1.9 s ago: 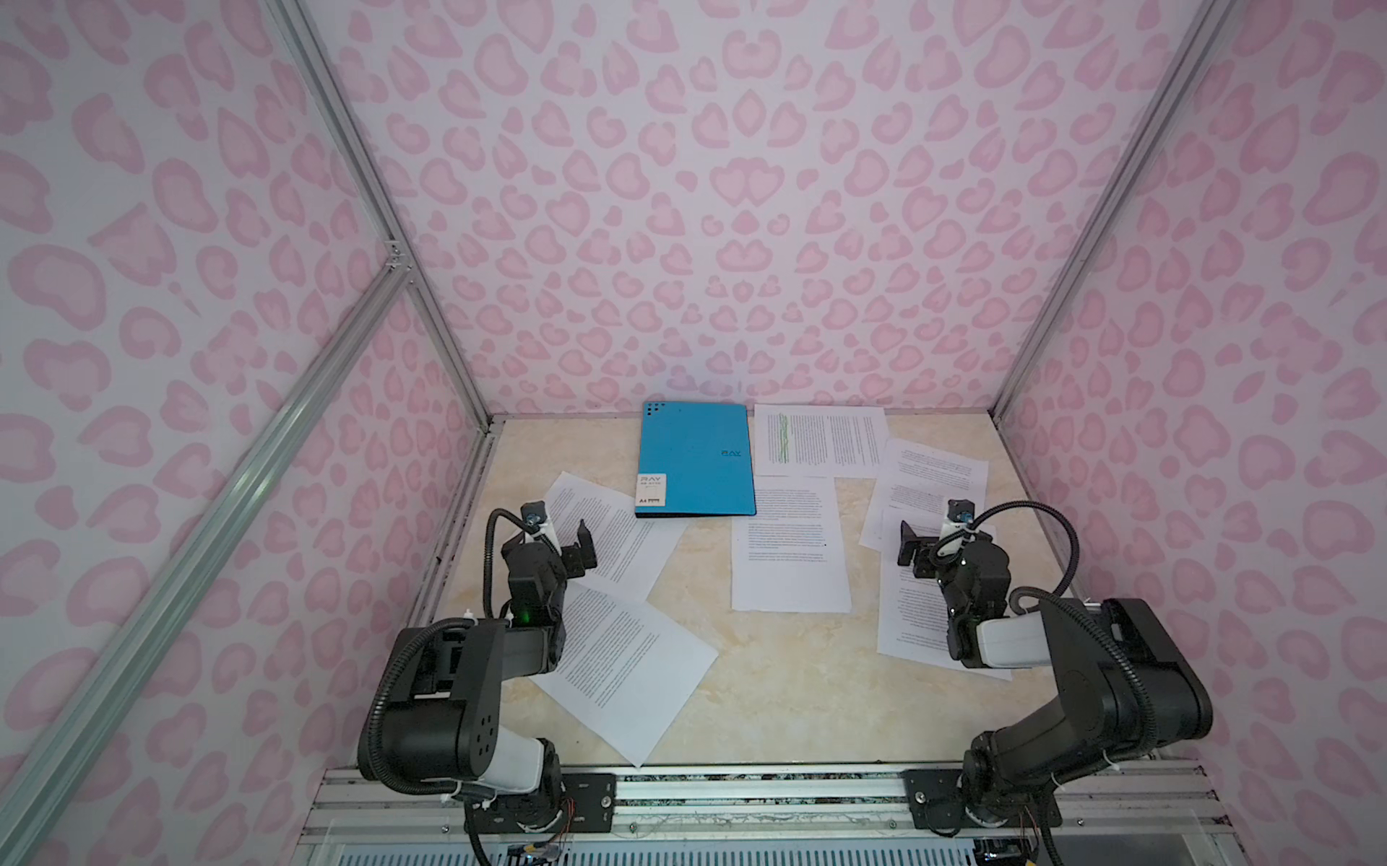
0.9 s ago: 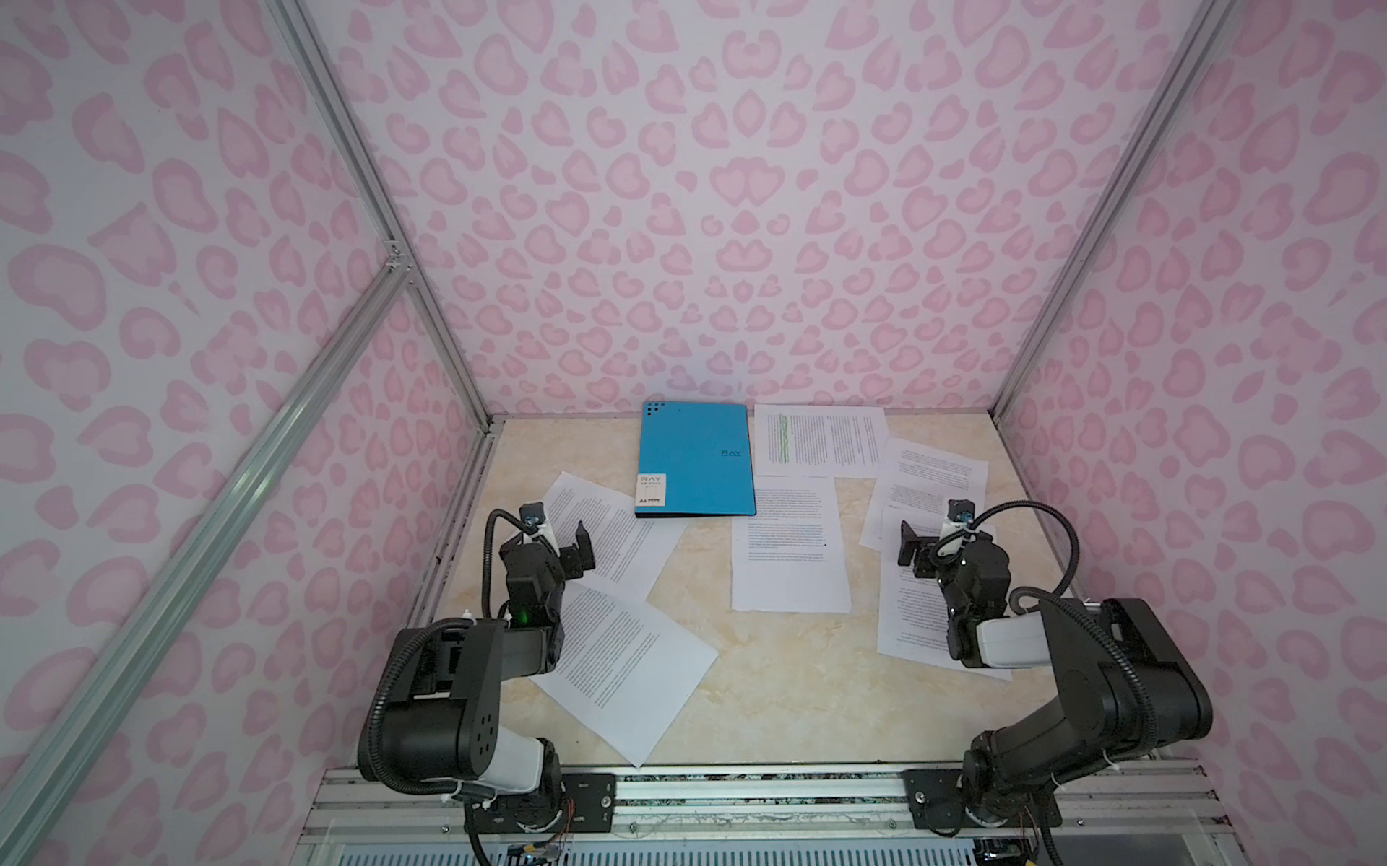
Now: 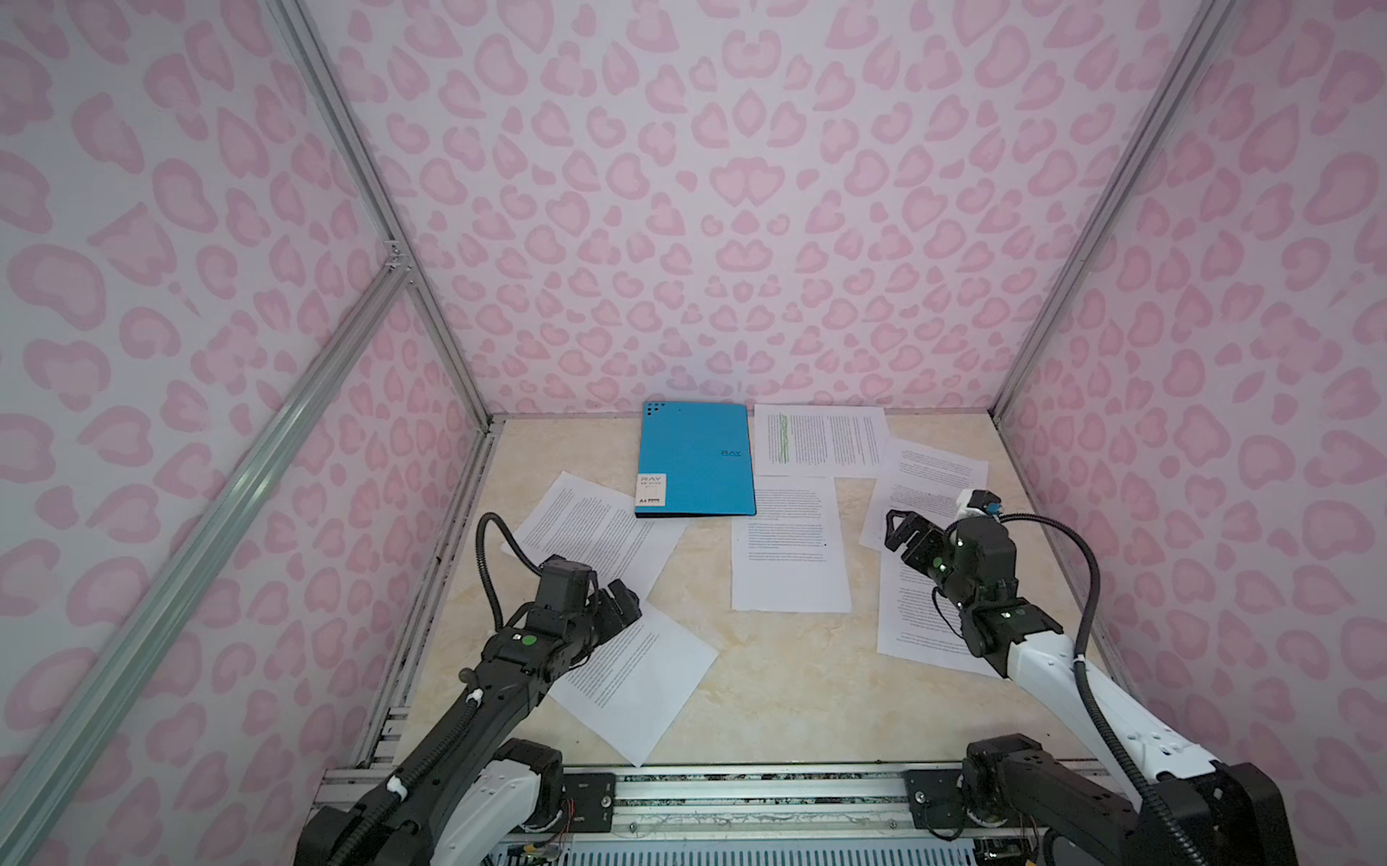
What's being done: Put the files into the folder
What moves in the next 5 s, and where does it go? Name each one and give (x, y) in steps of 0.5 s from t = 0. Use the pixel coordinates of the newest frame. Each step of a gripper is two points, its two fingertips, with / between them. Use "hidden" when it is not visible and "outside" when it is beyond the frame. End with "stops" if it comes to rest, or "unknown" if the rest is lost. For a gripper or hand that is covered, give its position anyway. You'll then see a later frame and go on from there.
blue folder with black interior: (696, 457) (696, 457) (696, 457) (696, 457) (696, 457) (696, 457) (700, 454) (703, 461) (704, 476) (703, 487) (683, 479)
printed paper sheet: (615, 660) (598, 650) (576, 637) stops
robot's left gripper: (591, 628)/(634, 596) (602, 634)/(642, 599) (565, 610)/(598, 569) (631, 571)/(657, 535) (667, 522)/(679, 489) (674, 511)/(682, 480) (677, 495)/(682, 473) (677, 469)/(677, 467) (684, 495)/(684, 494) (679, 515)/(680, 513) (671, 523)/(671, 521)
robot's right gripper: (891, 513)/(933, 539) (859, 533)/(901, 552) (853, 535)/(894, 552) (847, 533)/(886, 549) (843, 531)/(879, 542) (834, 532)/(865, 541) (830, 532)/(860, 541) (828, 533)/(858, 541) (812, 528)/(842, 536) (760, 487)/(781, 501) (733, 481)/(740, 489)

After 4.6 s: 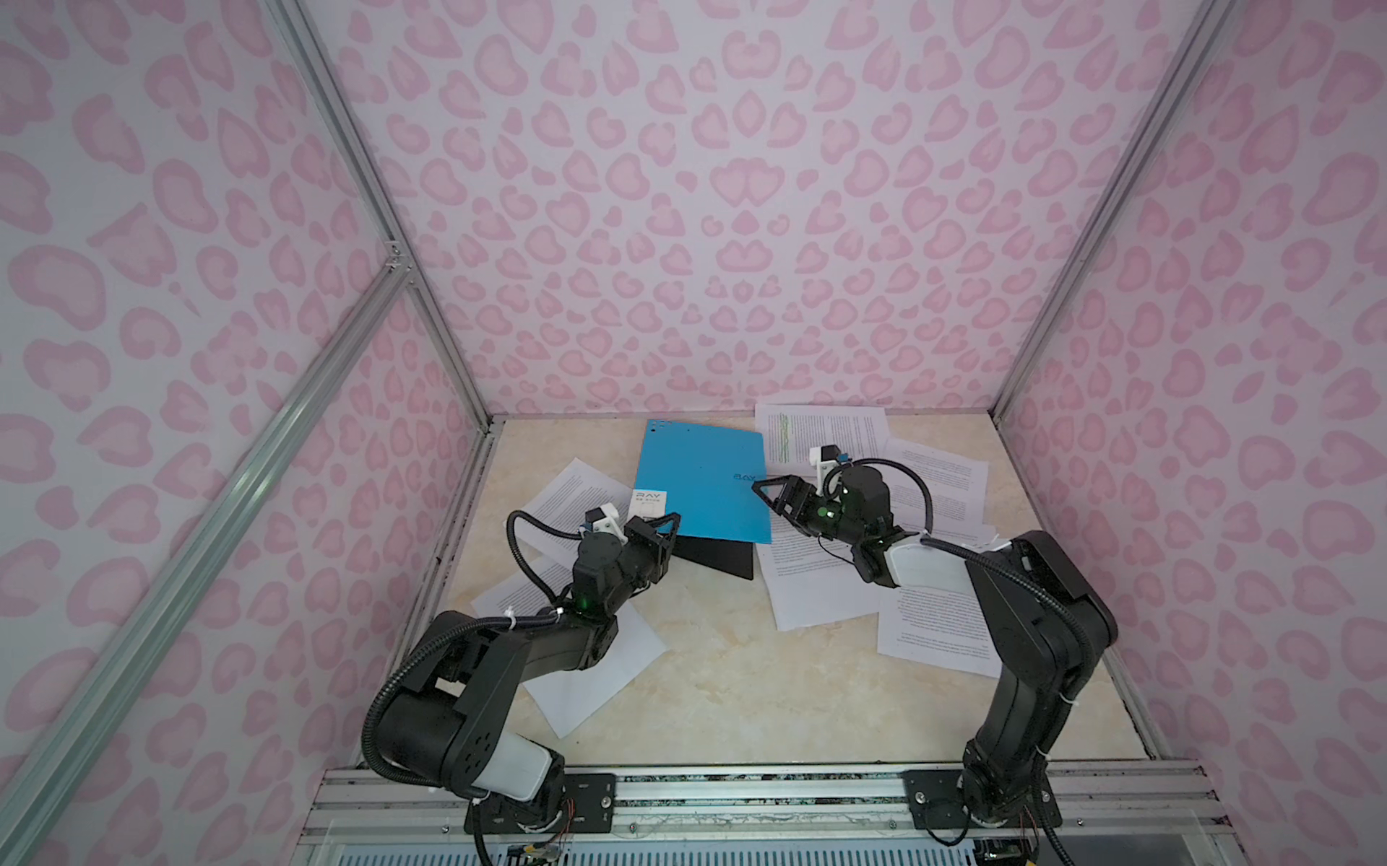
blue folder with black interior: (702, 489) (678, 476) (655, 463) (664, 439) (683, 439) (732, 436) (793, 475) (828, 543) (832, 572) (832, 585) (834, 592)
printed paper sheet: (594, 530) (594, 530) (594, 530) (597, 532) (612, 538) (617, 539) (620, 539) (623, 539) (625, 538) (623, 528) (622, 524)
printed paper sheet: (943, 600) (943, 600) (943, 600) (943, 600) (943, 600) (943, 600) (943, 600) (983, 603) (999, 605) stops
robot's left gripper: (679, 516)/(679, 514) (661, 525)/(662, 520) (588, 551)/(615, 521) (563, 576)/(603, 543) (598, 558)/(627, 521) (661, 528)/(694, 501) (720, 551)/(756, 531) (678, 544)/(714, 521) (648, 566)/(685, 540) (647, 548)/(679, 521) (648, 509)/(676, 483)
robot's right gripper: (754, 484)/(772, 500) (729, 481)/(730, 482) (695, 447)/(696, 447) (703, 411)/(703, 411) (726, 420)/(727, 420) (763, 402)/(764, 403) (847, 458)/(848, 458) (872, 527)/(873, 527) (858, 547)/(859, 547) (856, 558)/(857, 558) (813, 546)/(835, 548)

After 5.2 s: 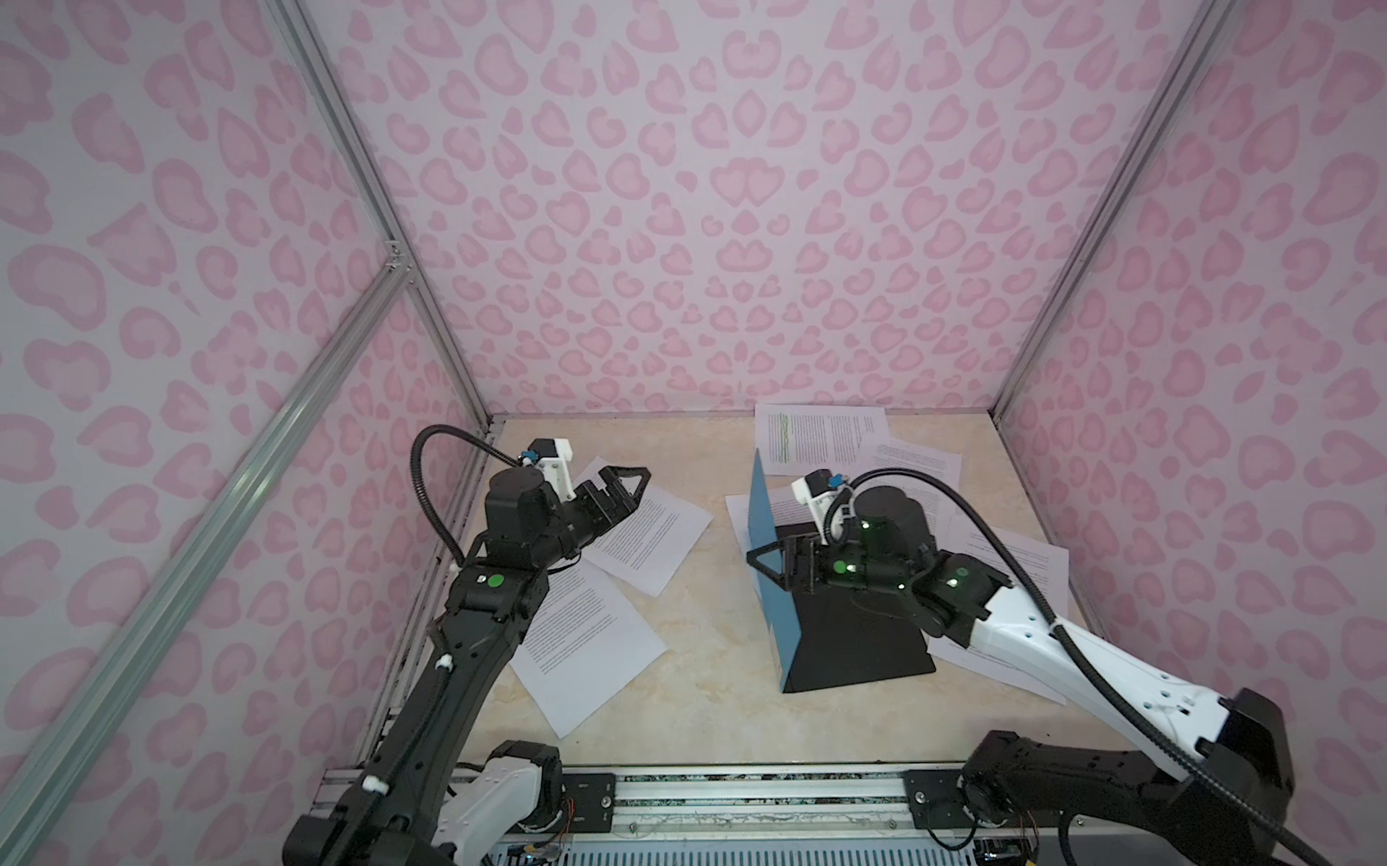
blue folder with black interior: (834, 595) (774, 613) stops
robot's left gripper: (614, 498)/(647, 472) (587, 537)/(622, 513) (701, 628)/(736, 609) (699, 626)/(732, 605) (688, 622)/(721, 601) (688, 620)/(720, 599) (689, 618)/(721, 597) (690, 617)/(721, 597) (691, 614)/(722, 594) (692, 612)/(722, 592) (685, 590)/(715, 568)
robot's right gripper: (748, 556)/(775, 551) (669, 563)/(702, 551) (801, 597)/(825, 598) (781, 620)/(796, 619) (776, 627)/(783, 627) (783, 624)/(785, 624) (796, 620)/(797, 620) (798, 603)/(800, 603) (803, 621)/(810, 622) (778, 569)/(784, 571) (764, 533)/(787, 537)

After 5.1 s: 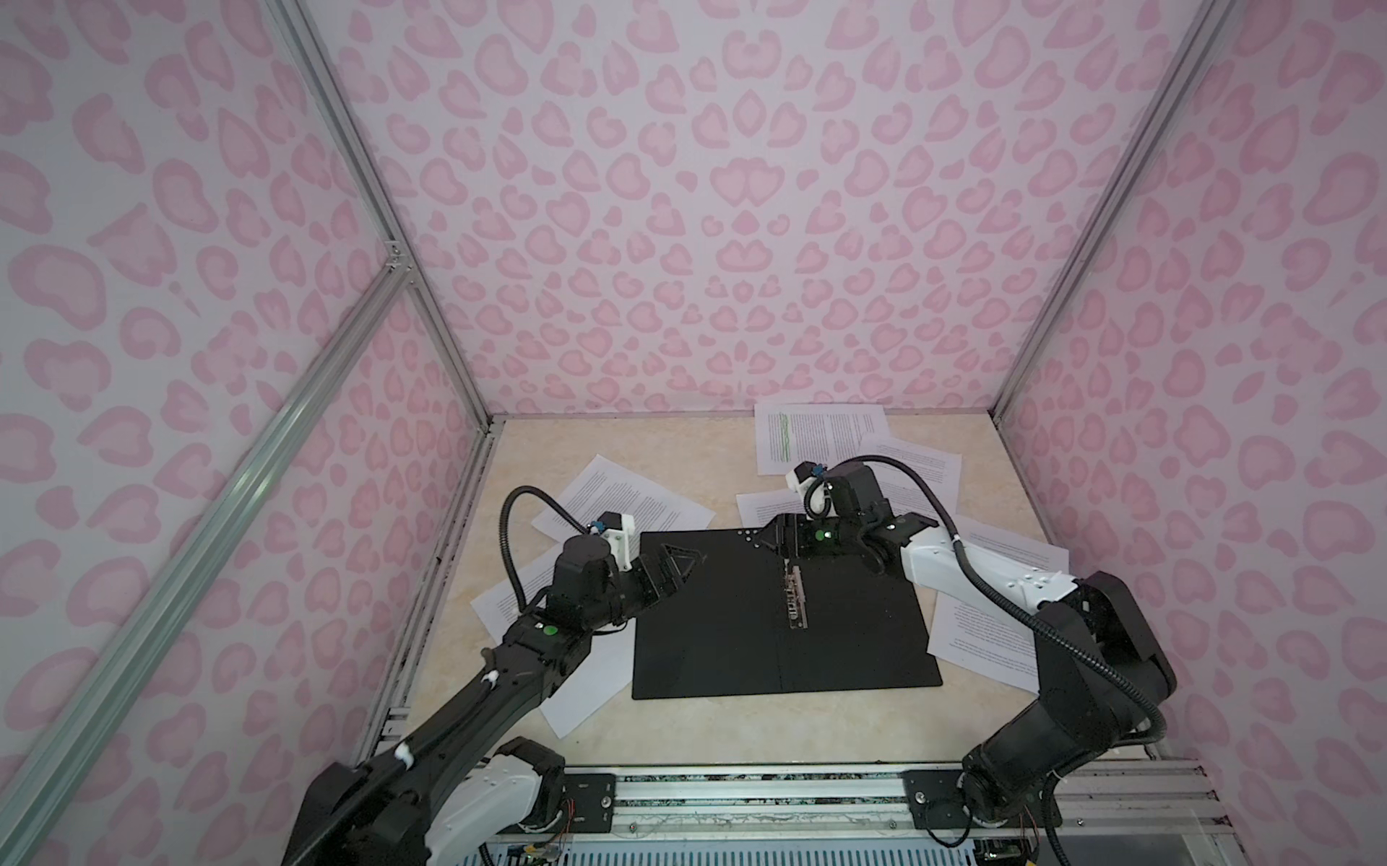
blue folder with black interior: (782, 611) (782, 611) (782, 611) (782, 611) (782, 611) (782, 611) (782, 611) (782, 611) (771, 612) (742, 617) (713, 621)
printed paper sheet: (570, 637) (570, 637) (570, 637) (595, 609) (600, 599) (602, 594) (594, 579) (540, 583) (541, 583) (604, 570) (668, 556)
printed paper sheet: (806, 552) (806, 552) (806, 552) (806, 552) (806, 552) (806, 552) (806, 552) (806, 552) (795, 554) (766, 557) (737, 561)
robot's left gripper: (667, 578)/(699, 556) (545, 663)/(585, 615) (538, 718)/(569, 661) (566, 666)/(584, 615) (582, 642)/(594, 603) (584, 641)/(589, 626) (579, 615)/(580, 614) (552, 586)/(553, 585) (548, 572)/(549, 571) (564, 543)/(566, 542) (666, 515)/(667, 514)
robot's right gripper: (755, 538)/(780, 538) (712, 590)/(751, 575) (696, 602)/(730, 585) (694, 597)/(724, 584) (694, 593)/(722, 582) (703, 590)/(732, 582) (731, 570)/(761, 565) (778, 561)/(821, 568) (755, 584)/(801, 591) (701, 583)/(744, 596) (775, 527)/(808, 548)

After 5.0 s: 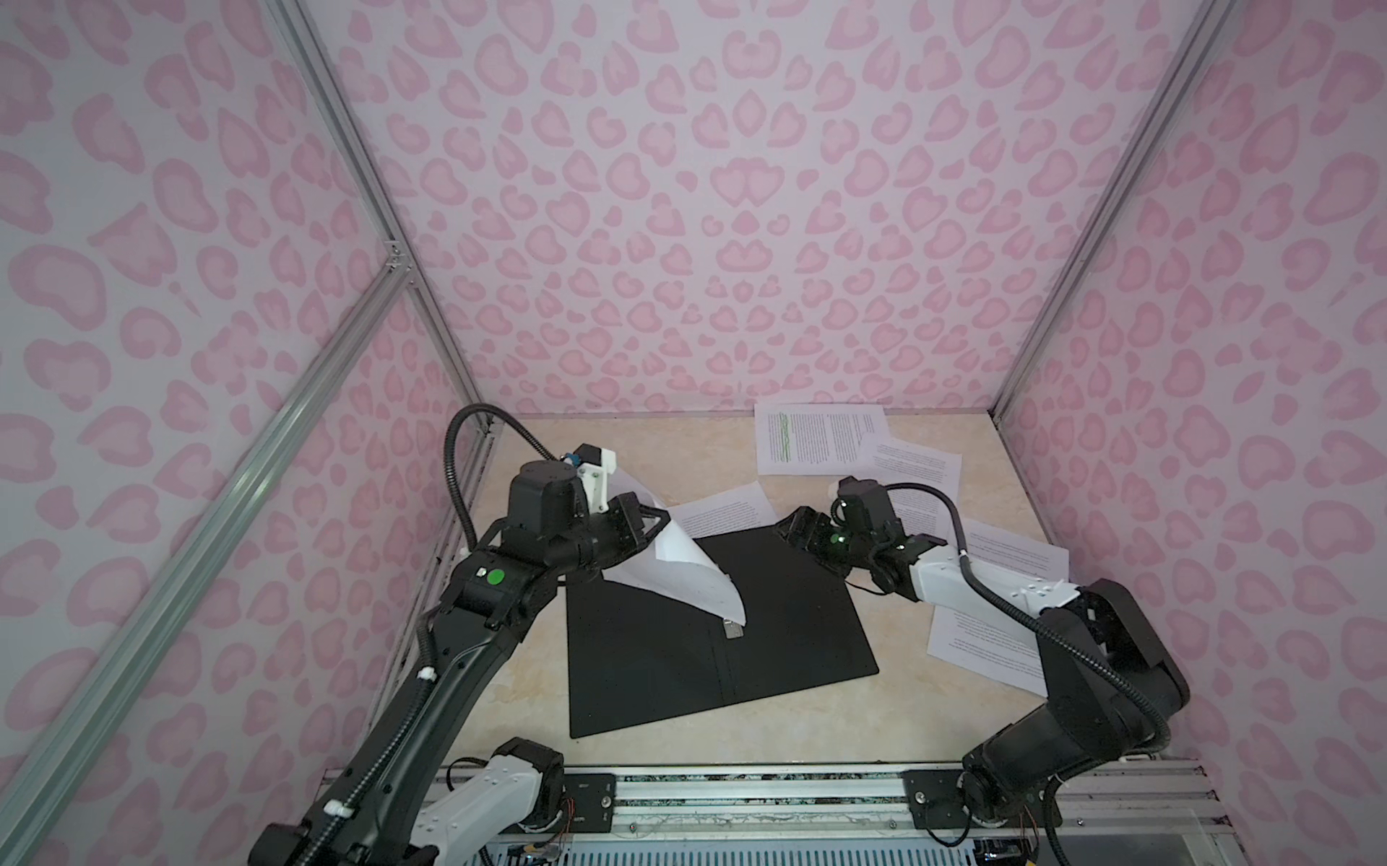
printed paper sheet: (668, 556) (683, 576) (698, 596) (707, 608) (711, 606) (722, 598) (756, 592) (798, 588) (794, 592) (785, 595) (782, 595)
robot's left gripper: (666, 515)/(667, 514) (734, 515)/(735, 514) (670, 640)/(671, 639) (656, 651)/(657, 651) (661, 649)/(662, 648) (673, 643)/(674, 642) (653, 618)/(696, 599) (614, 608)/(665, 598) stops
robot's right gripper: (775, 527)/(808, 548) (822, 533)/(852, 557) (777, 588)/(811, 599) (749, 613)/(780, 618) (743, 619)/(759, 622) (750, 618)/(756, 619) (781, 600)/(782, 600) (845, 607)/(846, 607) (830, 610)/(831, 610) stops

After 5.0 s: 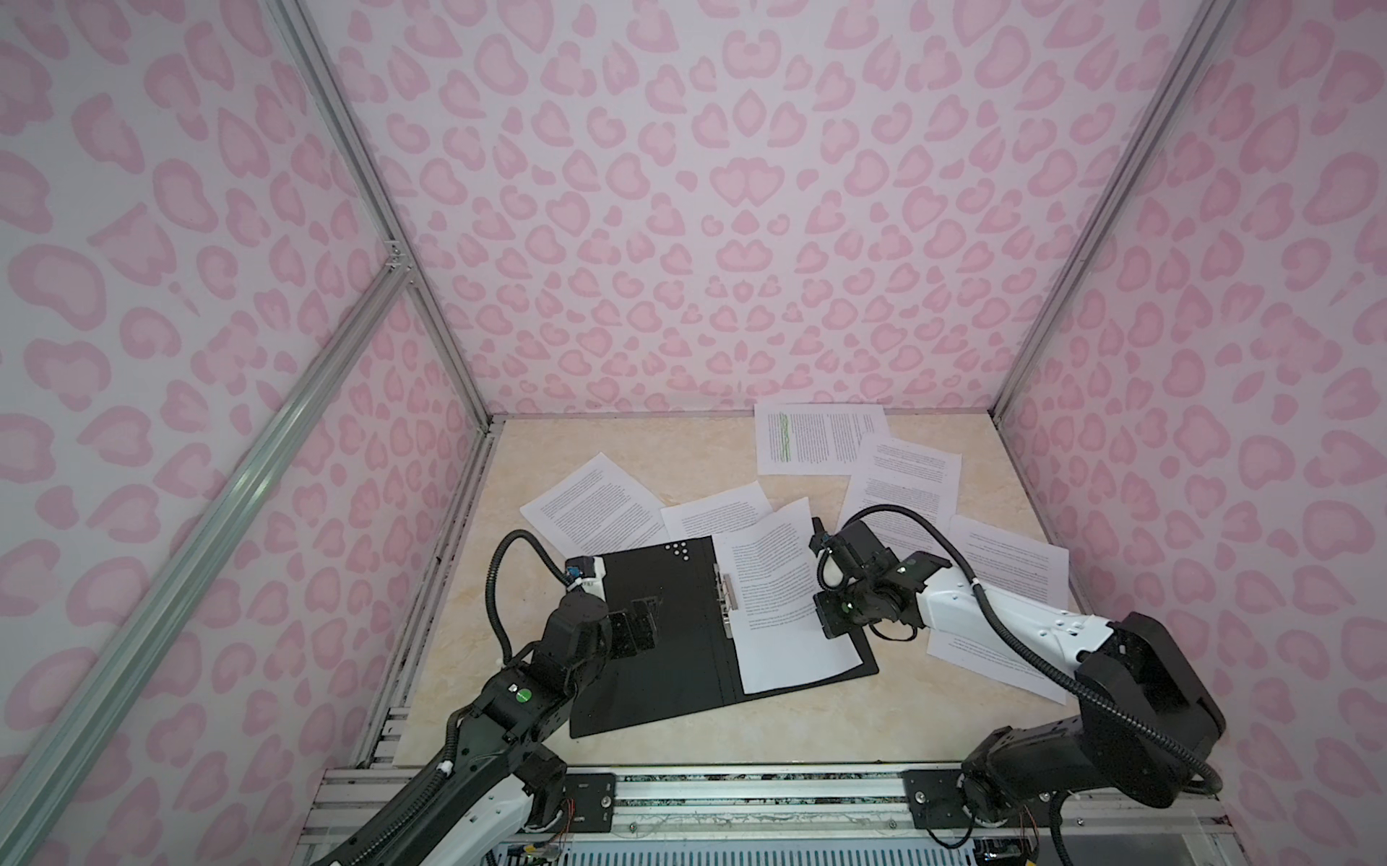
robot's left gripper: (604, 609)/(656, 600) (604, 609)/(656, 600) (604, 609)/(656, 601) (605, 609)/(656, 601) (605, 609)/(656, 601) (599, 608)/(649, 593) (541, 557)/(571, 516) (507, 531)/(532, 491) (532, 508)/(552, 473) (549, 513)/(565, 484) (568, 509)/(574, 499)
robot's right gripper: (821, 616)/(823, 615) (820, 613)/(822, 612) (812, 614)/(833, 606) (809, 606)/(847, 592) (810, 603)/(848, 592) (788, 579)/(824, 570) (775, 583)/(808, 579) (772, 573)/(803, 569) stops

